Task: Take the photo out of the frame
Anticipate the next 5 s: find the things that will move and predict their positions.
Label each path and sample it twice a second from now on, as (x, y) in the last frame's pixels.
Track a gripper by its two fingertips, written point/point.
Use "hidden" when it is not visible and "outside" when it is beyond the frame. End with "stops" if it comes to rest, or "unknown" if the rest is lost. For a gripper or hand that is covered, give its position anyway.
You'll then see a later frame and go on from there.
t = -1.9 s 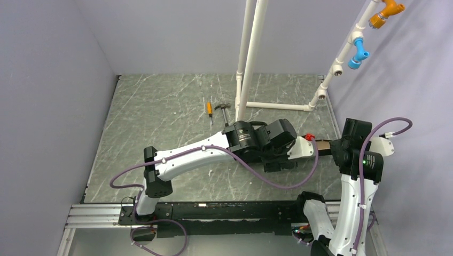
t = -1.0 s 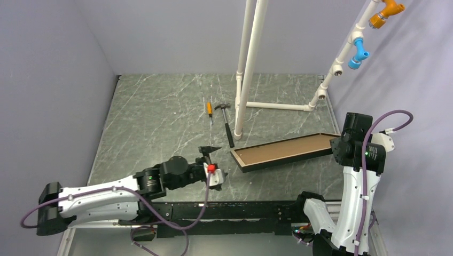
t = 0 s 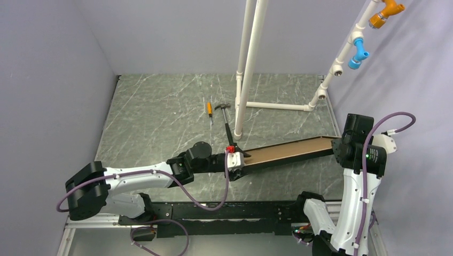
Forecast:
black picture frame: (288, 153) (289, 154) (301, 154) (298, 146) (296, 159) (294, 162) (290, 164) (289, 165) (290, 166) (292, 166) (292, 162)
sunset photo: hidden hidden (300, 156) (297, 147) (296, 160) (293, 163) stops
brown backing board: (287, 151) hidden hidden (299, 147) (297, 158) (294, 162) stops
robot's left gripper: (251, 157)/(253, 172) (255, 157)/(256, 163) (259, 156)/(260, 160) (256, 145)/(258, 146) (254, 151)/(256, 152) (253, 150)/(256, 151) (230, 149)/(243, 155) (210, 152)/(225, 158) (197, 160)/(215, 164) (194, 162)/(212, 166) (193, 163)/(211, 166)
robot's right gripper: (337, 146)/(339, 152) (343, 141)/(345, 148) (343, 124)/(360, 147) (339, 118)/(362, 136) (336, 120)/(358, 138) (330, 123)/(351, 140) (318, 130)/(338, 145) (267, 148)/(288, 151) (240, 162)/(256, 161) (238, 168)/(247, 167) (245, 153)/(250, 154)

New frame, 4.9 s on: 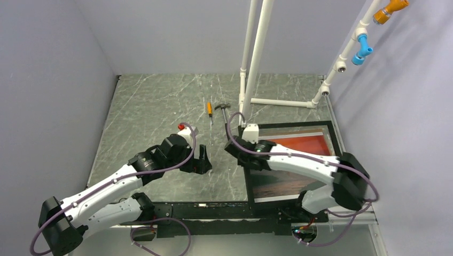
black picture frame: (294, 165) (286, 149) (279, 144) (269, 142) (254, 134) (234, 139) (224, 142) (223, 143) (214, 145) (205, 150) (207, 133)
robot's left gripper: (193, 163)/(211, 166) (200, 154)/(217, 158) (210, 152)/(223, 158) (215, 150)/(228, 157) (210, 148)/(213, 149) (183, 157)/(187, 158) (176, 160)/(180, 162) (176, 161)/(180, 162) (156, 159)/(176, 162) (114, 153)/(140, 149) (105, 155)/(131, 151)
robot's right gripper: (243, 158)/(248, 158) (243, 132)/(248, 133) (229, 131)/(234, 131) (220, 129)/(225, 129) (201, 125)/(210, 124) (212, 118)/(235, 112) (271, 132)/(291, 134) (257, 133)/(266, 132) (261, 134)/(265, 133) (250, 142)/(255, 142) (259, 138)/(264, 139)

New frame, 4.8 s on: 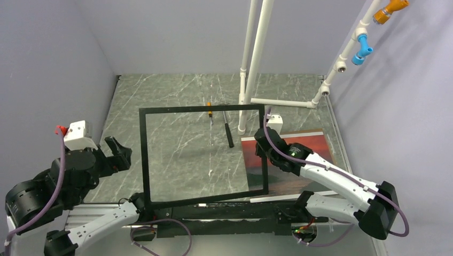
black picture frame: (205, 153) (191, 131) (172, 135) (161, 144) (152, 152) stops
robot's left gripper: (104, 154)/(130, 149) (117, 150)/(142, 148) (132, 143)/(156, 143) (136, 146)/(160, 146) (145, 149)/(168, 149) (177, 158)/(196, 160) (223, 171)/(239, 171) (244, 174)/(258, 173) (247, 180)/(259, 177) stops
robot's right gripper: (257, 145)/(262, 145) (246, 132)/(251, 133) (216, 132)/(220, 133) (201, 144)/(206, 144) (190, 143)/(204, 144) (225, 144)/(241, 142) (261, 153)/(281, 156) (265, 162)/(278, 166) stops

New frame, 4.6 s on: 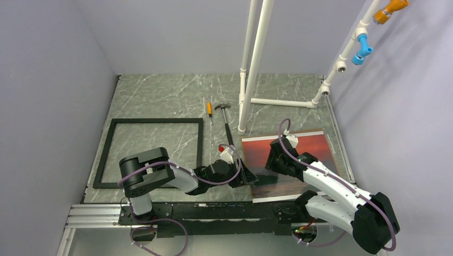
robot's left gripper: (250, 181)/(258, 179) (251, 180)/(259, 177) (249, 180)/(258, 177) (232, 172)/(244, 170) (228, 174)/(241, 173) (233, 178)/(246, 177) (239, 179)/(252, 178) (236, 179)/(250, 179) (233, 176)/(246, 175) (239, 172)/(252, 170) (240, 173)/(253, 171)
robot's right gripper: (267, 165)/(276, 167) (262, 164)/(275, 167) (259, 165)/(272, 168) (251, 167)/(260, 168) (245, 170)/(246, 170) (251, 166)/(266, 169) (315, 137)/(327, 154) (327, 138)/(339, 155) (325, 137)/(336, 153) (320, 139)/(331, 156) (317, 140)/(328, 156)

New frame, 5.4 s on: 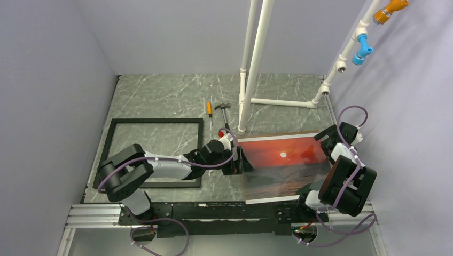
robot's left gripper: (242, 172)/(254, 170) (245, 173)/(259, 171) (240, 175)/(255, 174) (238, 200)/(253, 197) (248, 211)/(260, 203) (246, 203)/(259, 194) (245, 205)/(258, 197) (247, 203)/(258, 196) (248, 201)/(258, 195) (249, 199)/(256, 195) (249, 198)/(253, 195)
robot's right gripper: (317, 140)/(328, 156) (318, 137)/(330, 153) (305, 135)/(319, 149) (302, 137)/(315, 150) stops

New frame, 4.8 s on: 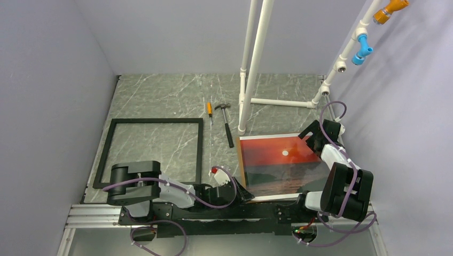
sunset photo: (288, 165) (288, 165) (288, 165) (287, 165) (282, 165) (274, 167) (262, 168) (254, 168) (251, 168) (247, 169) (246, 169)
robot's left gripper: (250, 198)/(254, 195) (248, 197)/(252, 194) (250, 196)/(251, 195) (248, 191)/(248, 191) (247, 186)/(247, 186) (240, 187)/(240, 187) (227, 185)/(227, 185) (219, 183)/(219, 183) (217, 181)/(217, 181) (211, 182)/(219, 180) (200, 175)/(213, 163)
robot's right gripper: (302, 136)/(315, 150) (302, 136)/(315, 150) (302, 136)/(315, 150) (300, 136)/(314, 149) (297, 136)/(311, 148) (292, 135)/(308, 146) (264, 135)/(282, 139) (229, 188)/(242, 172) (223, 194)/(236, 181) (225, 189)/(225, 189) (224, 190)/(224, 190)

